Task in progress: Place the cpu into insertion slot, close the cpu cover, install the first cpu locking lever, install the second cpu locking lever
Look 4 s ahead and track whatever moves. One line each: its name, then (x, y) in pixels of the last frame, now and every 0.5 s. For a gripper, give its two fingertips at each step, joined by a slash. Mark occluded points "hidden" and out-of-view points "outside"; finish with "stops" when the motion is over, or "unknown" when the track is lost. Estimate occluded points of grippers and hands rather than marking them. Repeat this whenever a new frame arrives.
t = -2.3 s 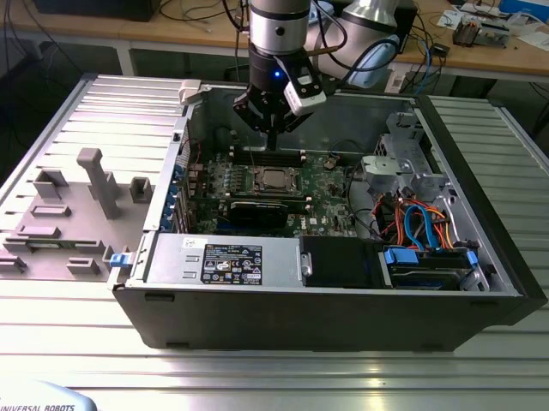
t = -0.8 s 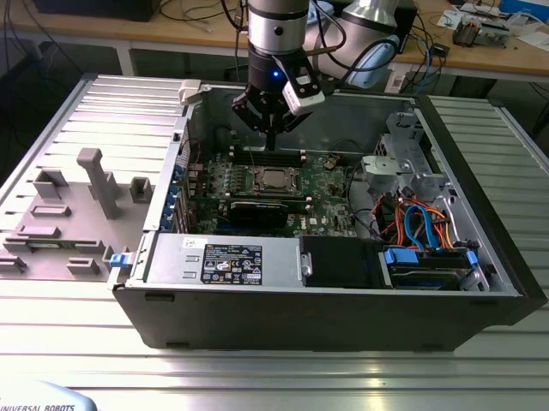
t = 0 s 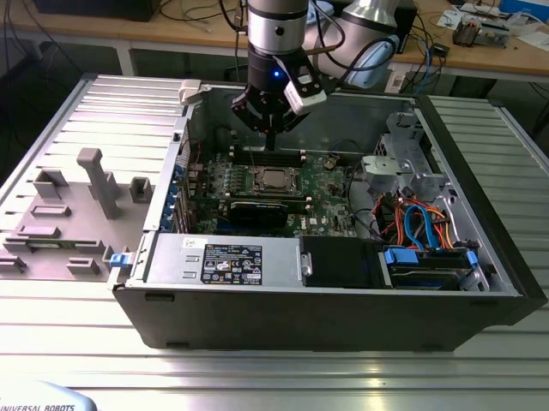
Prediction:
gripper: (270, 149)/(270, 149) (267, 149)/(267, 149) (262, 149)/(262, 149) (260, 150)/(260, 150) (258, 150)/(258, 150) stops

